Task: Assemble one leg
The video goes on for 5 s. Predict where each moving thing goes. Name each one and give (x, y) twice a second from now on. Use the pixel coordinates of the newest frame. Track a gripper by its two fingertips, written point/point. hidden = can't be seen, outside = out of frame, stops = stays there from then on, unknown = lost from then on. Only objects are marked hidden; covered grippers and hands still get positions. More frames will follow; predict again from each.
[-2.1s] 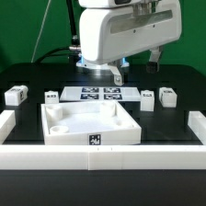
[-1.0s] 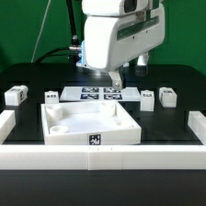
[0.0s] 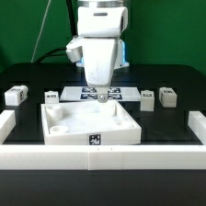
white square tabletop: (89, 123) (89, 123) (89, 123) (88, 124) (87, 124) (86, 124) (107, 125) (142, 129) (158, 131) stops
gripper: (103, 100)/(105, 88) (100, 104)/(98, 91) (94, 108)/(88, 96) (89, 116)/(85, 102) (88, 111)/(87, 107) (87, 110)/(87, 108) (116, 111)/(116, 109) (149, 114)/(148, 112) (156, 114)/(155, 112) (159, 120)/(152, 107) (159, 120)/(151, 106)

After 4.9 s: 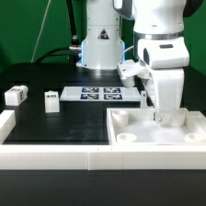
gripper: (159, 121)/(151, 107) (160, 94)/(153, 83) (156, 92)/(157, 82) (148, 88)/(167, 81) (156, 86)/(183, 81) (161, 86)/(189, 82) (165, 84)/(192, 80) (165, 84)/(191, 81) (160, 91)/(186, 88) (159, 94)/(185, 91) (159, 98)/(179, 95)

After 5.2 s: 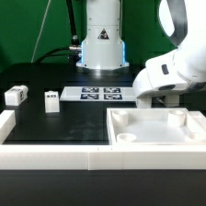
white table leg with tags: (169, 97) (170, 89) (171, 81) (172, 73) (172, 69) (168, 70) (174, 76) (182, 81) (187, 85) (193, 95) (196, 106)
gripper: (161, 98)/(176, 96) (163, 97)/(174, 96) (165, 74)/(177, 72) (167, 74)/(179, 72) (166, 68)/(178, 66) (164, 69)/(176, 67) (165, 67)/(180, 65) (173, 78)/(189, 76) (178, 80)/(195, 78) (185, 95)/(202, 92) (185, 101)/(202, 99)

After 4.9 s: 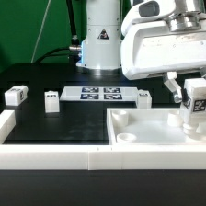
white table leg with tags: (195, 105) (198, 110) (199, 112) (198, 114) (198, 116) (198, 116) (198, 116) (198, 116) (199, 116) stops
gripper: (185, 100)/(202, 98) (189, 104)/outside (191, 111)/outside (183, 112)/outside (179, 113)/outside (183, 99)/outside (187, 99)/outside (187, 100)/outside (186, 105)/outside (194, 104)/outside (193, 103)/outside

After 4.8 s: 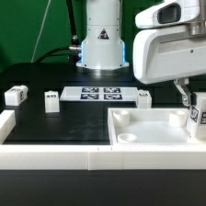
white table leg with tags: (200, 116) (200, 116) (199, 116) (198, 117) (198, 117) (198, 117) (198, 117) (197, 117) (196, 117) stops
gripper: (194, 104)/outside (193, 103)/outside (200, 101)/outside (193, 100)/outside (183, 106)/outside (189, 109)/outside (196, 108)/outside (196, 108)/outside (188, 108)/outside (188, 107)/(204, 107) (188, 106)/(204, 107)

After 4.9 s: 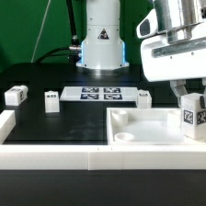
white table leg with tags: (194, 117) (195, 117) (195, 117) (195, 117) (194, 117) (196, 117) (196, 118) (197, 119) (198, 119) (199, 119) (197, 119)
gripper: (189, 106)/(204, 107) (181, 108)/outside (180, 111)/outside (178, 113)/outside (188, 111)/(204, 108) (186, 111)/(204, 109) (184, 110)/(200, 111) (187, 108)/(197, 111) (179, 109)/outside (179, 113)/outside (174, 114)/outside

